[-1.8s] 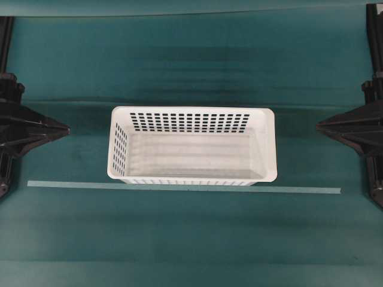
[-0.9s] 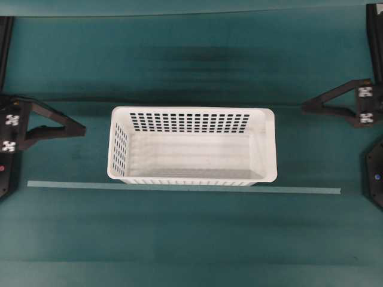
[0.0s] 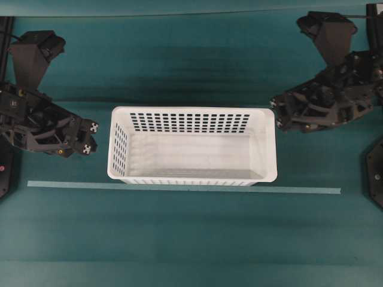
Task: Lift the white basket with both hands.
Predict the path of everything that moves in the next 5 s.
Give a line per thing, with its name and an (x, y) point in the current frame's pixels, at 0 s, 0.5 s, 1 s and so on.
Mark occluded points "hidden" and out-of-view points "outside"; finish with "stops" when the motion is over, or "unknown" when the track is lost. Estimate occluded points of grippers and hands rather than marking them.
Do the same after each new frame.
white plastic basket: (192, 146) (192, 146) (192, 146) (192, 146) (192, 146) (191, 146) (191, 147) (191, 142) (189, 132) (186, 120) (189, 103)
robot's left gripper: (86, 142) (90, 142) (107, 141) (106, 142) (116, 146) (117, 146) (119, 146) (116, 145) (105, 137) (90, 125) (89, 111)
robot's right gripper: (291, 122) (288, 131) (280, 136) (270, 141) (266, 147) (261, 146) (263, 146) (266, 140) (268, 127) (273, 118) (291, 97)

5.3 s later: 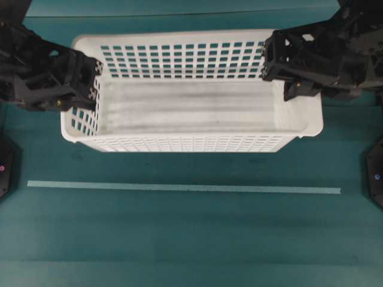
white plastic basket: (192, 91) (202, 75) (202, 66) (203, 67) (197, 80) (191, 94) (192, 108) (190, 123) (193, 132) (190, 143) (191, 147)
robot's left gripper: (84, 98) (85, 80) (82, 72) (83, 71) (79, 74) (86, 106) (91, 118) (96, 131) (107, 138) (112, 143) (112, 149)
robot's right gripper: (299, 88) (316, 76) (321, 70) (321, 71) (314, 72) (291, 95) (286, 109) (277, 127) (273, 138) (267, 148) (266, 152)

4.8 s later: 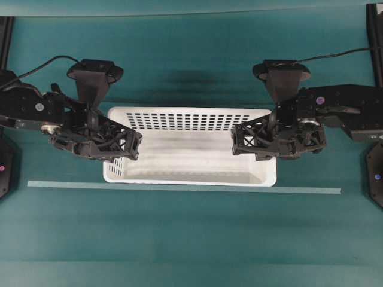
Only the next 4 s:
robot's left gripper: (112, 148) (115, 150) (118, 150) (121, 150) (123, 148) (116, 147) (100, 139) (92, 123) (84, 105)
robot's right gripper: (266, 152) (267, 153) (267, 154) (265, 156) (265, 155) (268, 150) (278, 139) (277, 107) (280, 62)

